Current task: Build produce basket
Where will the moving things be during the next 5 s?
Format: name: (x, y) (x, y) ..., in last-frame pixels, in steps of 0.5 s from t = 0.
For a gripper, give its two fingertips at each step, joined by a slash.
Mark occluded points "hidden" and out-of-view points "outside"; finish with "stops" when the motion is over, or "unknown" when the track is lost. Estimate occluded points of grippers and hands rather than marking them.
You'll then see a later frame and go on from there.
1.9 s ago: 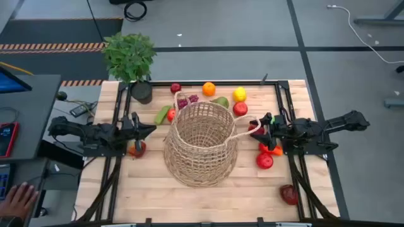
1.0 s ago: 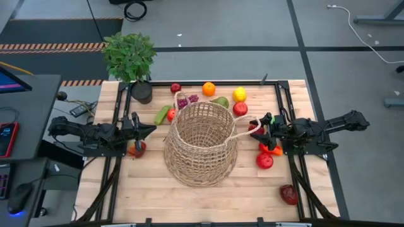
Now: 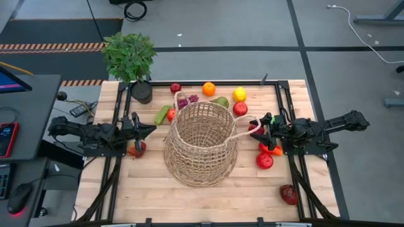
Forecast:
robot's right gripper: (250, 134)/(249, 122) (250, 134)/(249, 122) (250, 134)/(249, 122) (252, 129)/(250, 119) (259, 133)/(251, 124) (269, 147)/(256, 147) (282, 138)/(266, 141) (278, 133)/(274, 127) (274, 150)/(275, 139) (274, 157)/(275, 143) (271, 171)/(266, 156)

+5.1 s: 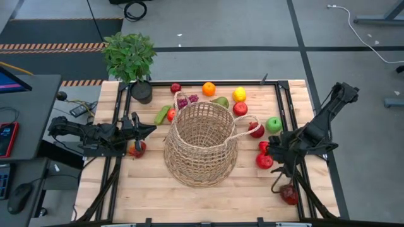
red apple: (264, 161) (264, 161) (264, 161) hidden hidden hidden hidden (246, 171) (241, 156) (227, 127) (221, 101)
robot's right gripper: (271, 172)/(264, 157) (266, 175)/(258, 159) (263, 174)/(255, 158) (272, 169)/(265, 152) (269, 171)/(263, 155) (264, 173)/(257, 157) (262, 176)/(256, 161) (252, 179)/(245, 162) (247, 165)/(240, 147) (229, 140)/(227, 121) (224, 113)/(219, 96)

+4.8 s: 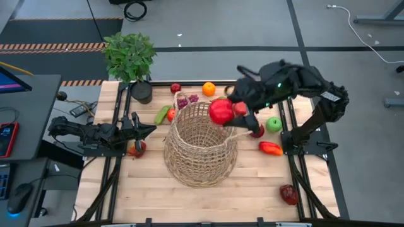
red apple: (222, 112) (221, 84) (218, 73) (215, 72) (211, 71) (208, 78) (207, 104) (204, 118) (202, 129) (202, 132) (203, 137)
robot's right gripper: (223, 123)/(220, 105) (223, 98)/(216, 78) (217, 85)/(216, 59) (215, 76)/(213, 54) (211, 75)/(211, 52) (207, 94)/(207, 77) (204, 112)/(211, 108) (201, 125)/(207, 120) (199, 136)/(206, 128) (203, 141)/(206, 127) (206, 144)/(202, 129)

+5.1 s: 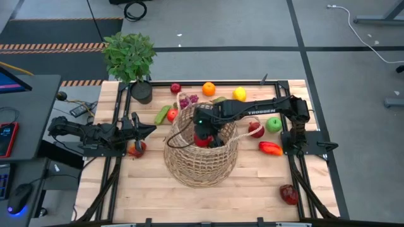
red apple: (203, 139) (202, 131) (202, 124) (199, 129) (193, 139) stops
robot's right gripper: (208, 147)/(202, 132) (211, 149)/(205, 134) (206, 133)/(202, 117) (209, 135)/(204, 119) (211, 128)/(207, 111) (222, 101)/(225, 84) (243, 98)/(249, 84) (244, 104)/(252, 94) (243, 111)/(246, 98) (242, 116)/(239, 102) (241, 118)/(237, 105)

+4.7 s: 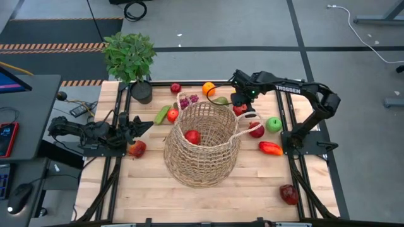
red apple: (240, 109) (240, 109) (241, 109) (235, 98) (231, 86) (224, 80) (218, 79) (211, 78) (210, 66) (209, 69) (206, 83)
robot's right gripper: (240, 115)/(237, 101) (241, 117)/(237, 104) (240, 117)/(237, 105) (237, 111)/(235, 99) (229, 95)/(229, 82) (219, 83)/(220, 67) (214, 90)/(212, 73) (214, 81)/(209, 67) (216, 57)/(208, 52) (215, 84)/(206, 64) (210, 94)/(204, 70)

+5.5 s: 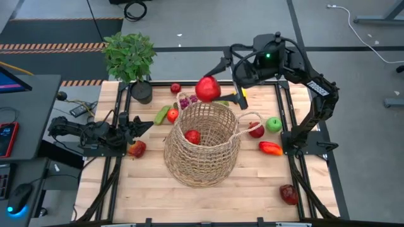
red apple: (208, 89) (215, 105) (212, 113) (204, 117) (205, 123) (209, 128) (209, 128) (211, 129) (209, 131) (209, 131) (214, 132)
robot's right gripper: (211, 101)/(205, 79) (218, 116)/(210, 97) (215, 124)/(207, 107) (203, 127)/(195, 111) (209, 134)/(201, 121) (212, 140)/(205, 127) (211, 138)/(204, 122) (212, 100)/(215, 81) (234, 78)/(244, 63) (233, 87)/(244, 77) (232, 95)/(243, 88)

